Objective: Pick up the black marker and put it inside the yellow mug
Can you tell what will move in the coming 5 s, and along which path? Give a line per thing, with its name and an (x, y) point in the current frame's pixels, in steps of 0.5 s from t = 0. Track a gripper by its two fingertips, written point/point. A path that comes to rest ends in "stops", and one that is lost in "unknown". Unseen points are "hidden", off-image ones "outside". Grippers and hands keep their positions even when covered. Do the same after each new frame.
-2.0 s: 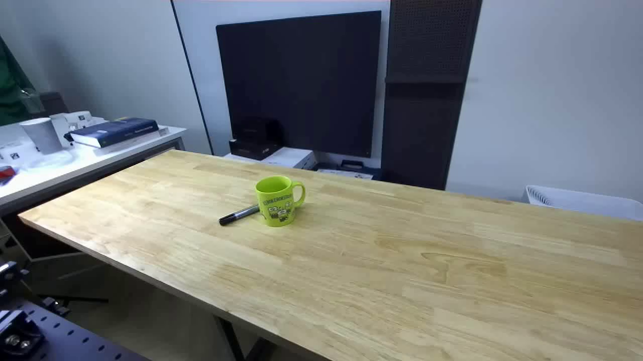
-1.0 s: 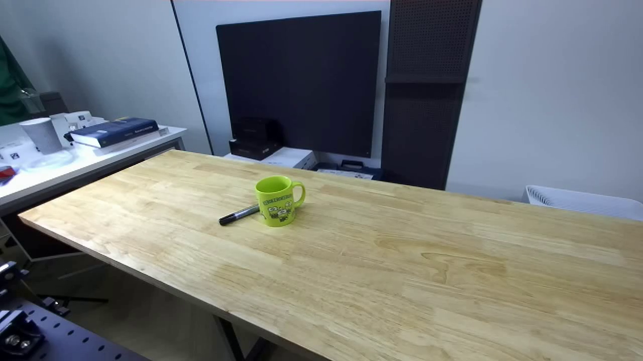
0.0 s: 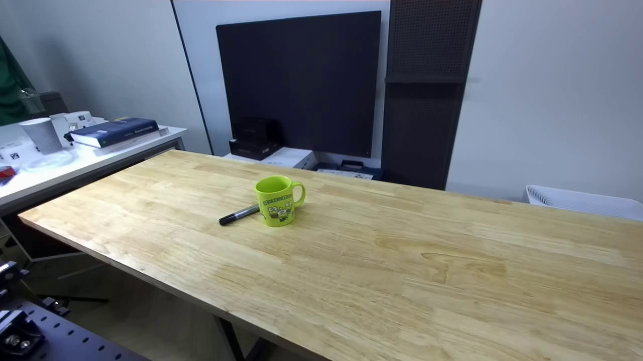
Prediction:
gripper: outside (231, 7)/(201, 20) (267, 90)/(239, 87) (268, 95)/(240, 92) (269, 132)/(248, 124) (264, 155)/(245, 144) (249, 168)/(229, 157) (246, 191)/(225, 180) (251, 200)/(230, 189) (253, 209)/(233, 198) (260, 217)/(240, 207)

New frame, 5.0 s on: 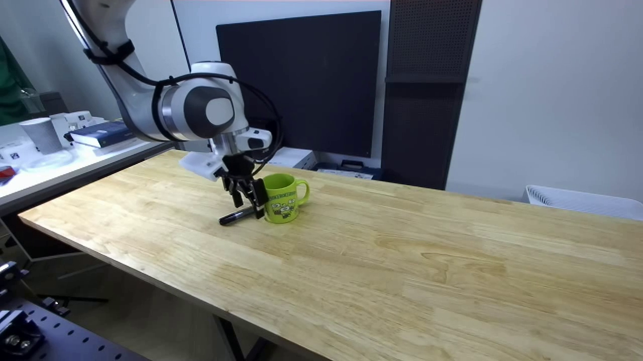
black marker: (243, 214) (241, 212) (233, 203) (218, 176) (197, 130) (184, 97) (196, 112) (200, 115) (205, 118) (210, 121) (229, 133)
gripper: (260, 217)/(240, 207) (255, 215)/(242, 209) (246, 205)/(240, 202) (237, 177)/(231, 175) (213, 129)/(207, 125) (201, 99)/(196, 94) (224, 122)/(220, 117) (247, 138)/(245, 134) (223, 132)/(221, 127) (223, 134)/(221, 128) (241, 148)/(240, 142)

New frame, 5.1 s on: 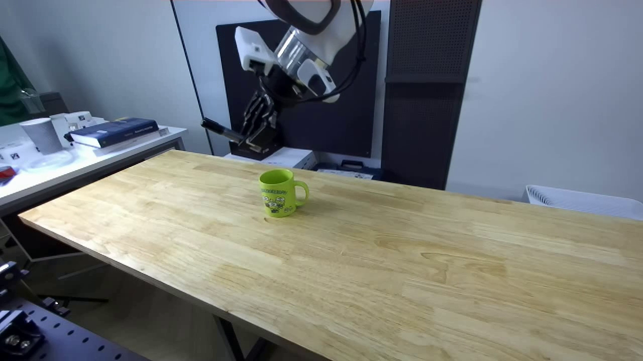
black marker: (232, 135) (246, 143) (252, 149) (247, 156) (251, 157) (251, 157) (251, 157) (251, 157) (252, 174) (250, 189) (245, 197)
gripper: (243, 150)/(242, 144) (256, 157)/(255, 151) (261, 161)/(260, 155) (254, 170)/(253, 164) (257, 172)/(256, 166) (258, 172)/(258, 165) (258, 172)/(258, 165) (258, 172)/(257, 166) (259, 173)/(258, 165) (266, 177)/(263, 157) (283, 176)/(276, 154)

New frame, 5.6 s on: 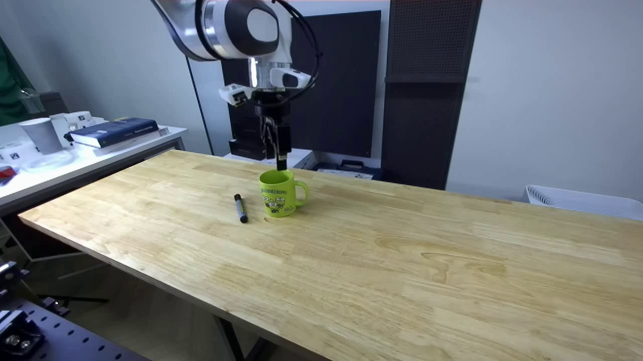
gripper: (282, 170)/(272, 159) (262, 175)/(247, 169) (251, 182)/(222, 179) (252, 185)/(220, 182) (270, 175)/(233, 186) (279, 158)/(251, 179) (276, 156)/(249, 176) (276, 156)/(249, 176) (269, 156)/(243, 174) (245, 166)/(218, 177) (235, 172)/(207, 182)

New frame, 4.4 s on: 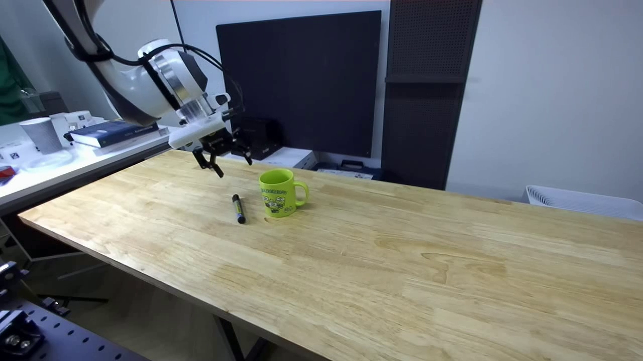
black marker: (238, 209) (238, 209) (238, 209) (238, 209) (238, 209) (238, 209) (238, 209) (239, 199) (233, 176) (220, 160) (208, 160)
gripper: (250, 164)/(223, 175) (238, 170)/(210, 180) (230, 184)/(200, 194) (246, 185)/(215, 197) (249, 199)/(215, 209) (251, 202)/(218, 211) (246, 208)/(229, 212) (242, 202)/(235, 204) (243, 172)/(235, 175) (222, 151)/(214, 152) (217, 158)/(208, 158)

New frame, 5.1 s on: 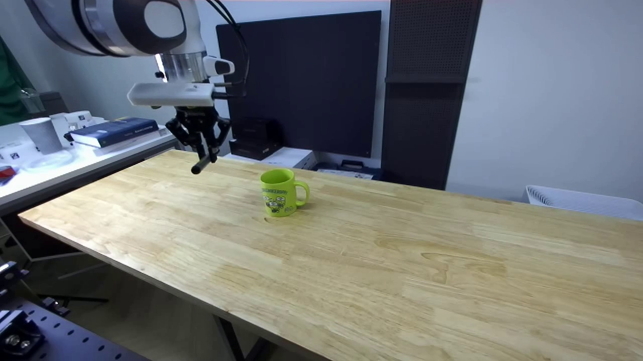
black marker: (206, 160) (237, 151) (237, 148) (235, 145) (239, 145) (244, 146) (247, 147) (252, 151) (269, 159) (259, 163) (247, 160)
gripper: (214, 160)/(205, 160) (246, 155)/(238, 153) (252, 144)/(245, 141) (244, 150)/(237, 147) (238, 152)/(232, 148) (249, 153)/(244, 148) (253, 155)/(250, 150) (248, 156)/(246, 150) (276, 167)/(273, 162) (264, 171)/(261, 166) (254, 169)/(252, 164)

